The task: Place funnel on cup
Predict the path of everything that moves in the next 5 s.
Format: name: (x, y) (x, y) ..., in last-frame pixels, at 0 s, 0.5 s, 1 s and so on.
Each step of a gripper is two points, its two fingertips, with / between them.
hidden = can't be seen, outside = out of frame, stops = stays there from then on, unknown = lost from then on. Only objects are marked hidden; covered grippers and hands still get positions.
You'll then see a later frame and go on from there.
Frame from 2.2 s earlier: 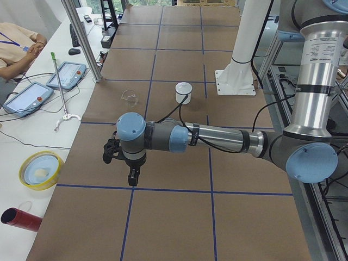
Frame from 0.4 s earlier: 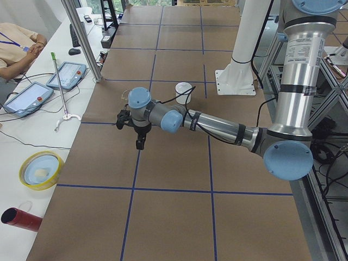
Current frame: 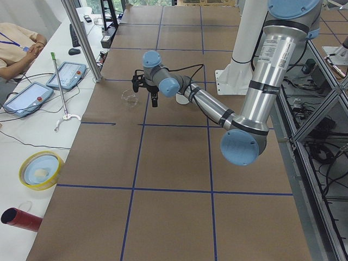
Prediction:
white round lid: hidden hidden hidden (184, 88) (184, 88) (184, 88) (184, 87) (184, 87) (181, 90) (179, 92) (180, 104)
robot's left gripper: (155, 108)/(155, 95) (173, 91)/(170, 80) (182, 88)/(179, 79) (184, 89)/(181, 81) (184, 89)/(181, 82) (186, 89)/(183, 82) (186, 88)/(185, 84) (186, 86)/(185, 82) (182, 79)/(181, 75) (181, 87)/(180, 83) (184, 106)/(183, 102)

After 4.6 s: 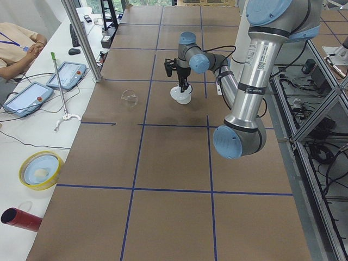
white round lid: (178, 93) (181, 107) (183, 114) (184, 116) stops
robot's left gripper: (182, 91)/(181, 87) (184, 109)/(183, 105) (187, 116)/(186, 112) (188, 116)/(185, 110) (181, 108)/(177, 97) (160, 100)/(153, 90) (143, 97)/(135, 86) (137, 99)/(127, 89) (131, 100)/(122, 90) (129, 97)/(121, 89) (124, 94)/(123, 92)

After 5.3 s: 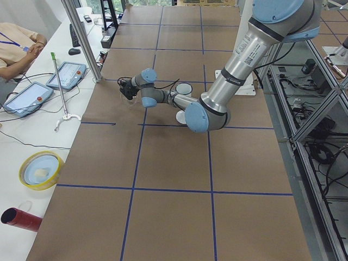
clear glass funnel: (129, 98) (146, 85) (163, 71) (174, 71) (182, 78) (187, 83) (187, 85) (188, 88) (186, 88) stops
robot's left gripper: (122, 88)/(122, 87) (128, 70)/(128, 70) (155, 63)/(154, 63) (177, 72)/(176, 72) (180, 77)/(179, 77) (181, 82)/(181, 82) (183, 84)/(183, 84) (182, 84)/(182, 84) (181, 85)/(181, 84) (180, 85)/(180, 85) (184, 86)/(177, 81)

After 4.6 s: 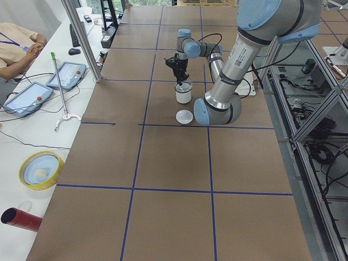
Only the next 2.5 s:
robot's left gripper: (180, 86)/(179, 85) (184, 85)/(176, 79) (177, 79)/(170, 72) (155, 83)/(153, 74) (133, 115)/(137, 103) (120, 179)/(129, 160)

